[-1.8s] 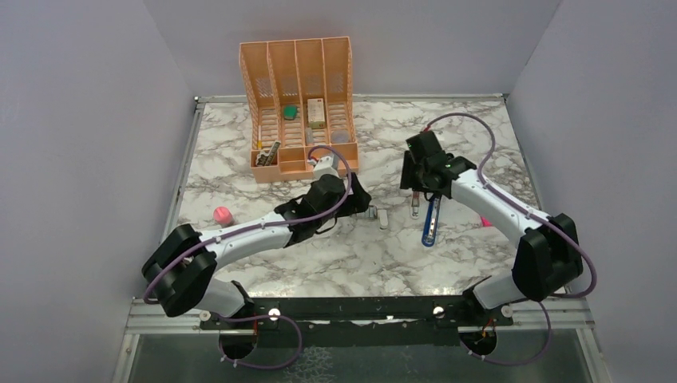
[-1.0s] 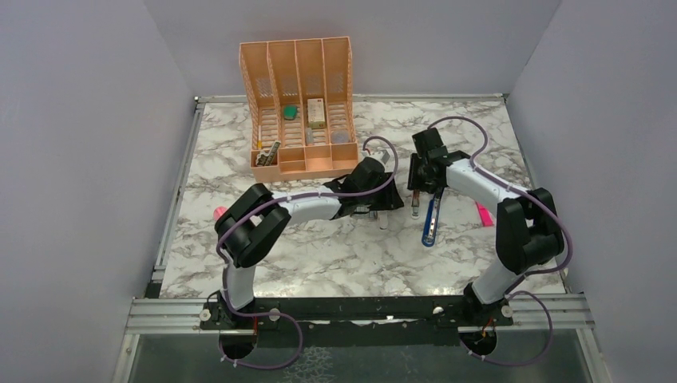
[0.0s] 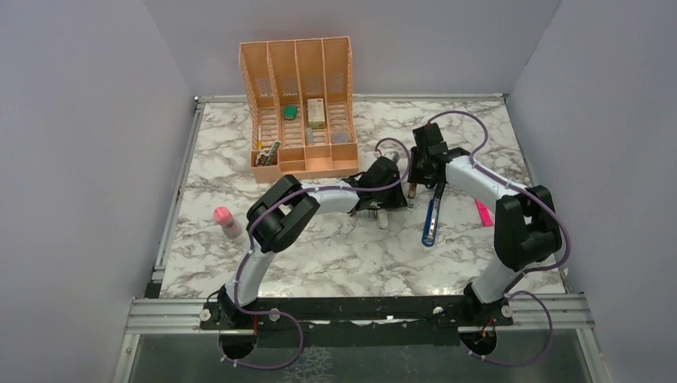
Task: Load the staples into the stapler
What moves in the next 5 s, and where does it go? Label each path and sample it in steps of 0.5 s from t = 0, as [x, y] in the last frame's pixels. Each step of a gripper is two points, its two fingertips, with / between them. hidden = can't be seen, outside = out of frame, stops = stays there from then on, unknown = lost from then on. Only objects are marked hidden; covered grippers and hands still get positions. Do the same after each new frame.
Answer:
robot's left gripper: [403, 203]/[405, 203] [406, 201]/[406, 201] [406, 199]/[406, 199] [406, 199]/[406, 199] [399, 201]/[399, 201] [398, 200]/[398, 200] [397, 200]/[397, 200] [397, 200]/[397, 200] [394, 200]/[402, 199] [393, 192]/[413, 193] [393, 209]/[412, 209]
robot's right gripper: [410, 180]/[417, 181] [410, 183]/[417, 184] [410, 192]/[416, 192] [409, 203]/[416, 204] [409, 204]/[416, 205] [407, 193]/[421, 195] [415, 202]/[417, 202] [413, 196]/[419, 197] [432, 161]/[445, 165] [448, 141]/[474, 151] [441, 159]/[460, 164]

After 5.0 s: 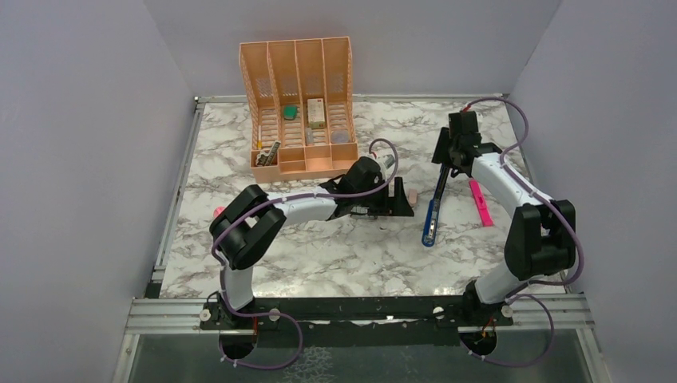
blue stapler: [437, 202] [437, 202] [437, 203] [433, 202] [434, 203] [435, 207] [435, 216] [436, 221] [441, 218] stops
robot's left gripper: [395, 213]/[413, 213] [402, 223]/[415, 223] [410, 233]/[418, 234] [419, 235]/[423, 235] [421, 235]/[423, 235] [423, 236]/[425, 236] [428, 237]/[429, 237] [428, 236]/[429, 236] [430, 226]/[431, 226] [431, 226]/[432, 226] [425, 222]/[429, 222]
robot's right gripper: [440, 159]/[459, 163] [438, 163]/[453, 166] [440, 165]/[449, 167] [437, 165]/[445, 167] [436, 164]/[444, 167] [438, 171]/[447, 174] [433, 183]/[442, 185] [440, 192]/[449, 196] [437, 223]/[446, 228] [436, 228]/[444, 232] [436, 212]/[453, 223]

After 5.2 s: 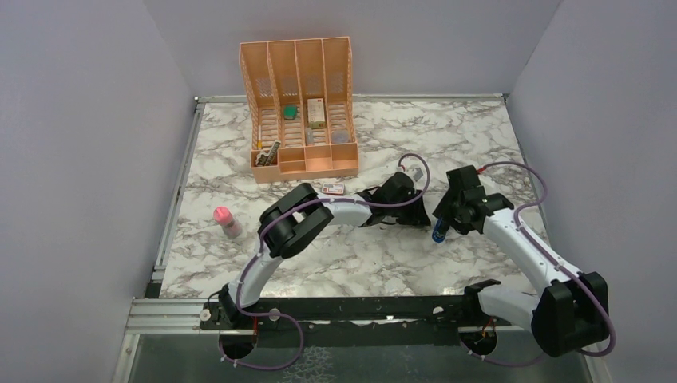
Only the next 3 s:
blue stapler: [444, 220] [444, 222] [437, 212] [430, 203] stops
robot's left gripper: [424, 222]/[428, 222] [413, 221]/[418, 221] [407, 211]/[412, 211] [380, 187]/[387, 188] [354, 185]/[373, 190] [306, 167]/[340, 174] [235, 155]/[273, 158]
robot's right gripper: [439, 215]/[454, 225] [438, 229]/[446, 234] [434, 228]/[442, 233] [420, 210]/[431, 214] [421, 185]/[446, 194] [463, 164]/[496, 176] [500, 164]/[537, 176]

